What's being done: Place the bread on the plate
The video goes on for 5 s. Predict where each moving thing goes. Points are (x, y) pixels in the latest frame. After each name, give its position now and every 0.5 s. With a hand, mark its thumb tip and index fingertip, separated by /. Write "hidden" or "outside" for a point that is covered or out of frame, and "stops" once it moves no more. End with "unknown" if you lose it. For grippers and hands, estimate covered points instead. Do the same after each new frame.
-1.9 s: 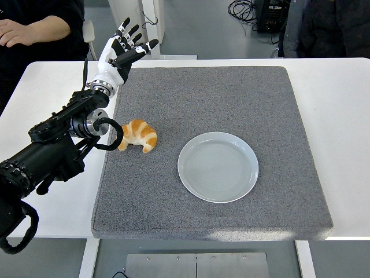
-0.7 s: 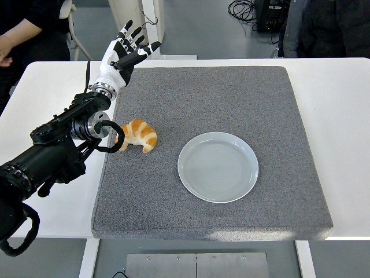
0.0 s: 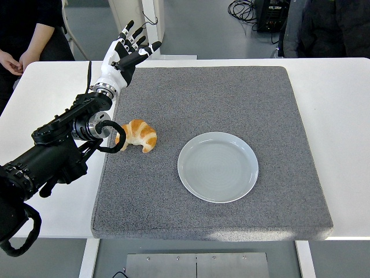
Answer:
golden croissant: (137, 135) (137, 135) (137, 135) (137, 135) (137, 135) (137, 135) (137, 135) (137, 135) (137, 135) (138, 130) (138, 116)
white and black robot hand: (161, 43)/(133, 21) (164, 37)/(136, 14) (177, 23)/(153, 2) (171, 39)/(159, 0) (149, 88)/(159, 41) (128, 127)/(149, 80) (134, 140)/(156, 96) (140, 148)/(161, 105) (142, 149)/(162, 111) (142, 142)/(157, 125) (143, 128)/(158, 111)
person's left hand: (19, 66)/(20, 72) (20, 62)/(22, 69) (21, 59)/(23, 66) outside outside (20, 60)/(23, 67) (20, 61)/(22, 67) (20, 62)/(22, 68) (20, 62)/(21, 68) (18, 61)/(20, 68) (13, 59)/(16, 65)

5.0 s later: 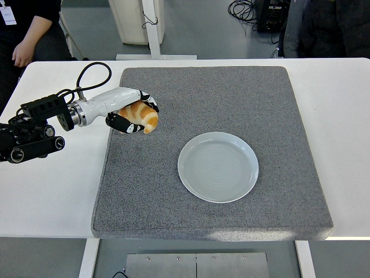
golden croissant: (138, 116) (142, 71) (144, 42) (212, 57) (253, 111) (243, 155) (225, 163) (224, 163) (224, 156) (226, 155) (227, 156)
white and black robot hand: (143, 128)/(158, 111) (147, 85)/(163, 66) (151, 56)/(168, 37) (215, 71)/(239, 53) (251, 124)/(281, 111) (241, 165)/(267, 155) (224, 173)/(246, 163) (223, 173)/(244, 162) (225, 167)/(251, 151) (225, 166)/(256, 141) (229, 158)/(261, 117)

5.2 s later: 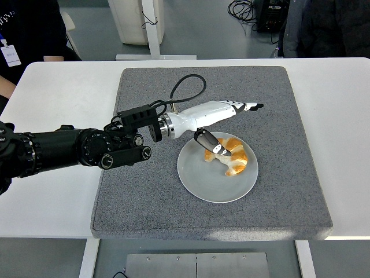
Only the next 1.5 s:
white and black robot hand: (231, 154)/(262, 105) (234, 67)/(247, 14) (213, 3)/(201, 0) (166, 0)/(138, 0)

